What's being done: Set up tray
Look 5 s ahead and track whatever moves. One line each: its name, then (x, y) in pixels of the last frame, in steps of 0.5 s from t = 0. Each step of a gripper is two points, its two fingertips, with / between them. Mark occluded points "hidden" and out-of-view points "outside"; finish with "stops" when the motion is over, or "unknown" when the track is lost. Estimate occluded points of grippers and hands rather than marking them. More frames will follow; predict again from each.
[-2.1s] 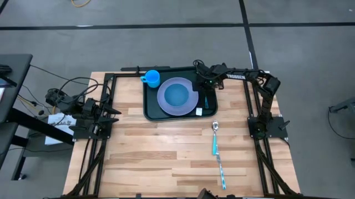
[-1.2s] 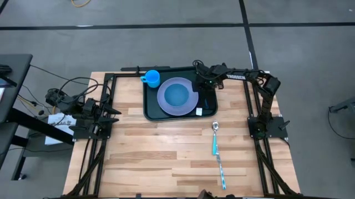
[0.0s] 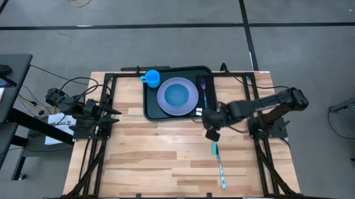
robot's right gripper: (210, 122)/(211, 122) (212, 137)/(212, 137) (223, 137)/(223, 137) (218, 144)/(218, 144) (215, 132)/(216, 131) (218, 122)/(220, 121) (218, 123)/(220, 122) (217, 123)/(219, 122) (214, 124)/(218, 121) stops

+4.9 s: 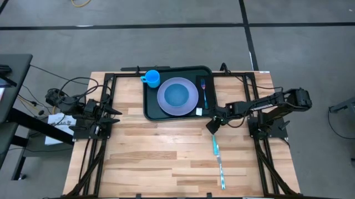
spoon with turquoise handle: (214, 138) (216, 135) (215, 136) (211, 123) (208, 110) (205, 98) (202, 94) stops
robot's right gripper: (212, 126)/(216, 123) (212, 124)/(214, 123) (211, 124)/(211, 124) (207, 119)/(207, 119) (205, 99)/(205, 99) (205, 86)/(205, 86) (200, 81)/(200, 81) stops

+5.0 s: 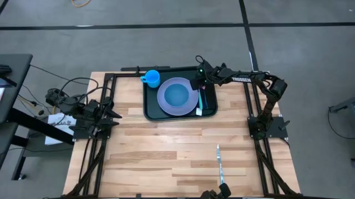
robot's left gripper: (122, 118)/(120, 123) (122, 118)/(120, 123) (122, 118)/(120, 123) (122, 118)/(120, 123) (123, 118)/(120, 123) (123, 118)/(120, 123) (123, 118)/(120, 123) (123, 118)/(120, 123) (123, 118)/(120, 123) (120, 116)/(118, 122) (115, 120)/(112, 126)
robot's right gripper: (199, 82)/(199, 82) (199, 82)/(199, 82) (198, 84)/(198, 84) (198, 84)/(198, 84) (198, 84)/(198, 84) (198, 85)/(199, 84) (197, 84)/(199, 83) (205, 88)/(206, 87) (218, 104)/(220, 103) (218, 143)/(221, 141) (213, 163)/(218, 161)

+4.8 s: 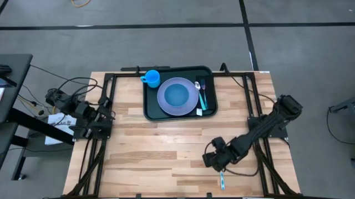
knife with light blue handle: (220, 167) (220, 167) (220, 167) (220, 167) (219, 169) (218, 171) (219, 168) (221, 158) (219, 140) (213, 112) (210, 95)
robot's right gripper: (212, 159)/(216, 157) (215, 166)/(220, 165) (218, 168)/(221, 167) (217, 165)/(221, 164) (219, 167)/(223, 166) (216, 170)/(220, 169) (218, 168)/(219, 168) (222, 157)/(222, 157) (221, 143)/(222, 143) (215, 114)/(215, 113) (213, 90)/(213, 90)

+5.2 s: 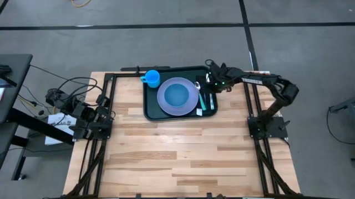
robot's left gripper: (114, 120)/(111, 126) (114, 120)/(111, 126) (114, 120)/(111, 126) (115, 119)/(113, 125) (130, 118)/(129, 124) (138, 125)/(137, 130) (139, 125)/(138, 130) stops
robot's right gripper: (210, 92)/(210, 92) (210, 93)/(210, 93) (208, 93)/(211, 93) (203, 84)/(206, 83) (215, 99)/(218, 95) (205, 127)/(206, 122) (219, 136)/(219, 130) (220, 135)/(220, 130) (219, 130)/(219, 125) stops

